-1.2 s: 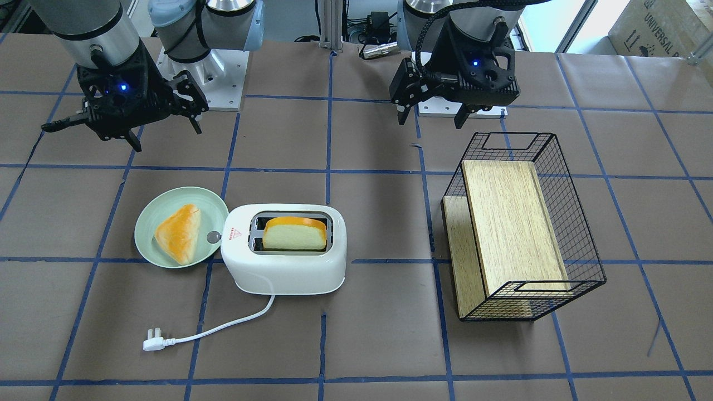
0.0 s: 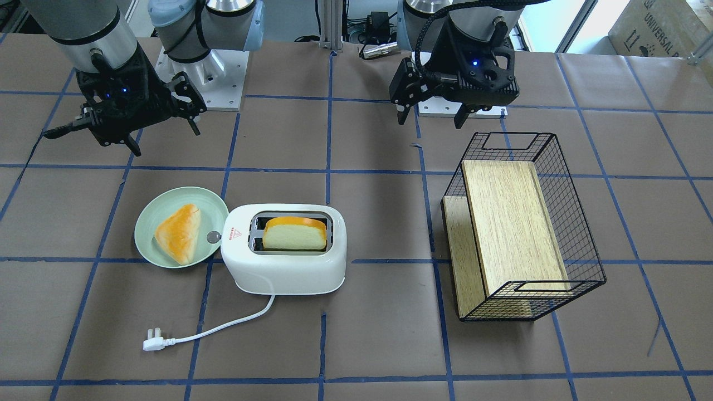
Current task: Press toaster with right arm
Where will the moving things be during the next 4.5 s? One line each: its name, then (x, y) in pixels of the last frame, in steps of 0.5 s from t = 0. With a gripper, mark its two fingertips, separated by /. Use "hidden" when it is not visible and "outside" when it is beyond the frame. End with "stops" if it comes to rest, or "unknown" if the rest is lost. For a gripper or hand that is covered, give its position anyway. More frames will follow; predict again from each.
left gripper: (138, 155)/(198, 135) (157, 205)/(178, 197) (182, 227)/(189, 224) (200, 233)/(207, 230) (207, 240)/(212, 236) (204, 234)/(213, 227) (195, 219)/(209, 205) (185, 202)/(206, 182) (165, 169)/(210, 148) (153, 148)/(212, 127)

